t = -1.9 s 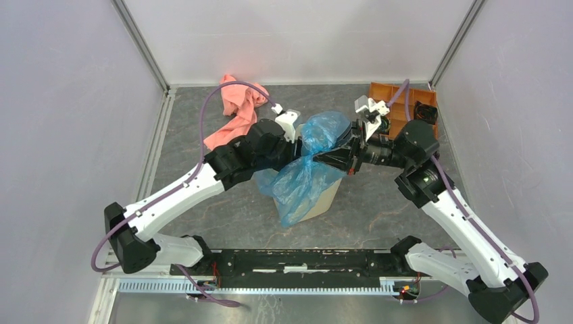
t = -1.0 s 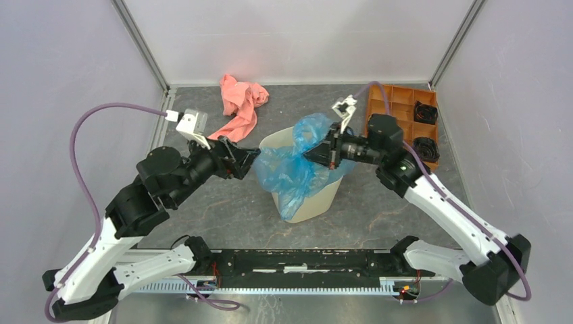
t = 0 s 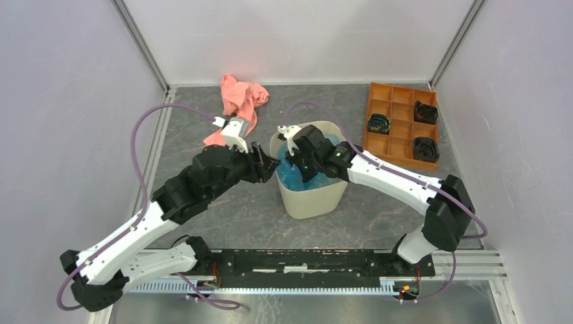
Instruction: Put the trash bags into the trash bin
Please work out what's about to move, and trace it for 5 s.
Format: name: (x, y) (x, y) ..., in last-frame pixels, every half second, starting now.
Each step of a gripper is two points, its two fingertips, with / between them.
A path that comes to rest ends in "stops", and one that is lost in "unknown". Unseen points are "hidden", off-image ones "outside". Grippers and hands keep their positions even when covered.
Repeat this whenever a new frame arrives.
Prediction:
blue plastic trash bag: (307, 166) (304, 161) (306, 160) (308, 156) (307, 155) (309, 157) (308, 158) (310, 153) (312, 156) (303, 157) (305, 163)
robot's left gripper: (265, 157)/(278, 160) (251, 146)/(270, 151) (288, 154)/(307, 163) (293, 151)/(293, 151) (281, 152)/(281, 152) (270, 155)/(277, 156) (268, 126)/(294, 130) (294, 147)/(294, 147) (316, 141)/(316, 141) (277, 141)/(277, 141) (265, 163)/(280, 165)
robot's right gripper: (294, 177)/(294, 177) (303, 150)/(303, 150) (307, 146)/(308, 146) (308, 150)/(324, 139) (325, 145)/(351, 135) (345, 148)/(345, 148) (338, 147)/(338, 147) (347, 145)/(347, 145) (348, 152)/(348, 152) (348, 159)/(349, 159) (340, 176)/(351, 168)

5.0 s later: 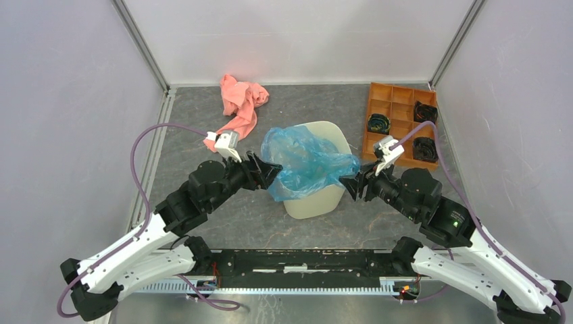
blue plastic trash bag: (305, 164) (307, 163) (306, 162) (306, 165) (310, 166) (317, 166) (315, 166) (313, 166) stops
robot's left gripper: (264, 164)/(280, 165) (255, 170)/(275, 169) (267, 184)/(283, 182) (273, 188)/(273, 188) (274, 196)/(274, 196) (253, 188)/(270, 188) (258, 157)/(278, 160) (259, 151)/(269, 151) (260, 141)/(261, 141) (259, 130)/(259, 130) (251, 142)/(256, 141)
robot's right gripper: (339, 177)/(352, 168) (340, 180)/(357, 170) (350, 175)/(351, 174) (352, 180)/(352, 180) (359, 185)/(359, 184) (365, 171)/(386, 159) (339, 150)/(356, 136) (345, 129)/(354, 123) (344, 119)/(344, 119) (341, 115)/(341, 115) (342, 127)/(342, 127)

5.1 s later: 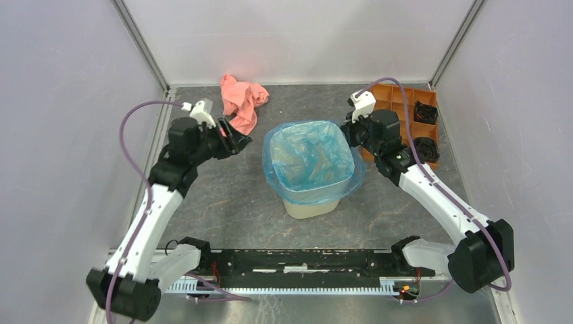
robot's left gripper: (240, 142)/(251, 139) (259, 164)/(266, 160) (269, 158)/(269, 158) (265, 172)/(265, 172) (265, 174)/(265, 174) (260, 179)/(266, 175) (274, 190)/(277, 187) (276, 197)/(276, 197) (272, 202)/(277, 199) (267, 205)/(277, 199) (265, 205)/(277, 201)
robot's right gripper: (343, 126)/(343, 126) (343, 128)/(343, 128) (345, 128)/(345, 128) (344, 141)/(345, 141) (371, 145)/(389, 140) (355, 175)/(371, 168) (352, 186)/(370, 177) (350, 194)/(350, 194) (364, 172)/(387, 167) (310, 151)/(323, 139) (299, 164)/(302, 160)

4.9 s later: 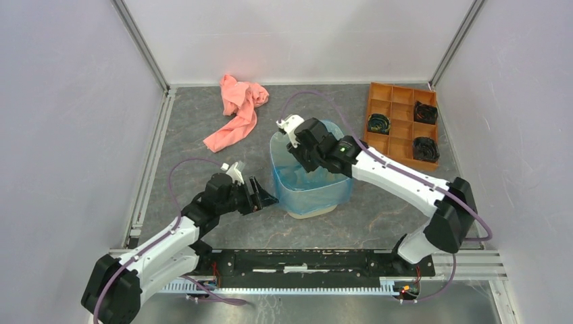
blue plastic trash bag: (312, 167) (309, 167) (308, 166) (303, 165) (299, 165) (295, 168) stops
beige trash bin: (311, 170) (309, 169) (308, 168) (303, 166) (299, 167) (295, 169) stops
robot's left gripper: (265, 205)/(277, 201) (265, 200)/(277, 197) (255, 194)/(270, 191) (252, 188)/(267, 184) (251, 188)/(267, 184) (247, 190)/(264, 187) (245, 190)/(262, 187) (242, 186)/(259, 183) (240, 184)/(257, 181) (236, 179)/(253, 177) (188, 151)/(208, 152)
robot's right gripper: (301, 162)/(305, 158) (292, 167)/(303, 155) (297, 177)/(313, 158) (288, 191)/(302, 172) (291, 183)/(306, 163) (285, 202)/(297, 183) (284, 204)/(297, 185) (285, 196)/(300, 176) (282, 188)/(298, 168) (283, 174)/(302, 154) (328, 145)/(354, 122)

